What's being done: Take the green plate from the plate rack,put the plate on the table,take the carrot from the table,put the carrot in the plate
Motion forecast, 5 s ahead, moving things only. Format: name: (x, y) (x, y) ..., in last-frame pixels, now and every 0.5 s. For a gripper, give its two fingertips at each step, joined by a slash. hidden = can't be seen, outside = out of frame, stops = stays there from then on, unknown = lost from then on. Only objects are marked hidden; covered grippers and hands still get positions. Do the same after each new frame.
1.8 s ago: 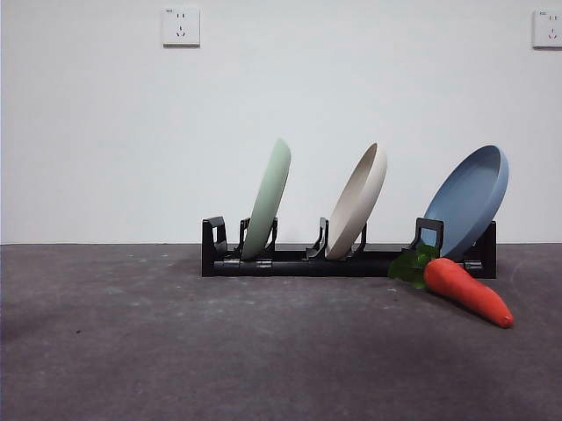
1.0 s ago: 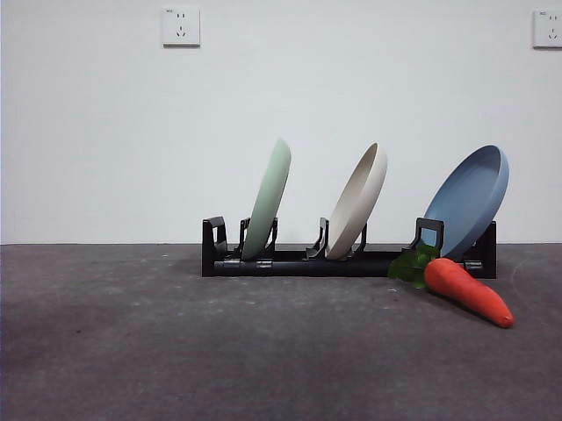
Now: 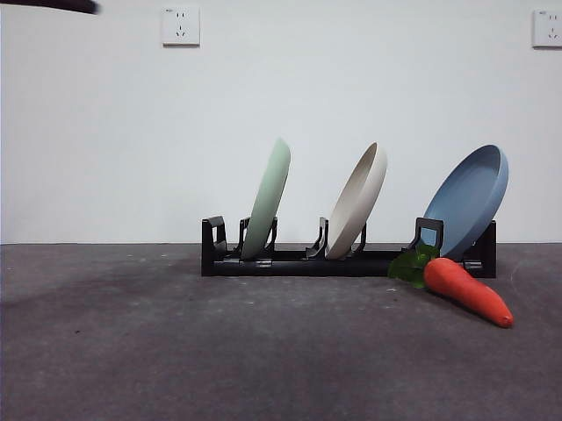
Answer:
green plate: (266, 200) (266, 200) (266, 200) (266, 200) (270, 174) (251, 118) (257, 155) (285, 268) (292, 301) stops
left gripper: (97, 11)/(140, 0) (177, 98)/(224, 84) (245, 171)/(293, 156) (270, 180)/(299, 176) (277, 144)/(289, 145) (265, 87)/(274, 91) (271, 142)/(280, 152) (290, 276)/(298, 294) (310, 262)/(303, 292) outside outside

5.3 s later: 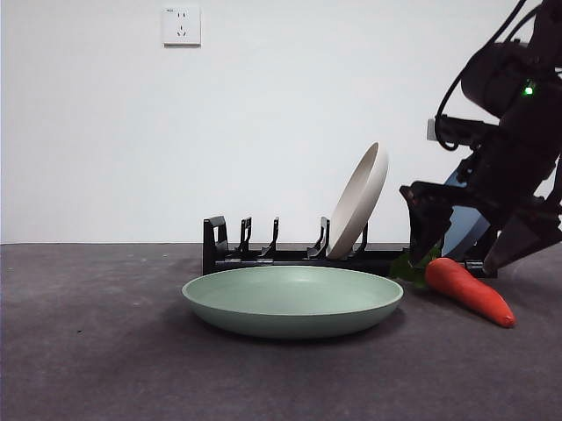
orange carrot with green leaves: (453, 284) (452, 282) (394, 224) (280, 271) (277, 284) stops
right gripper: (414, 267)/(485, 271) (430, 290)/(473, 284) (376, 231)/(403, 225) (265, 282)/(303, 276) (263, 253)/(333, 257) outside outside outside outside outside outside

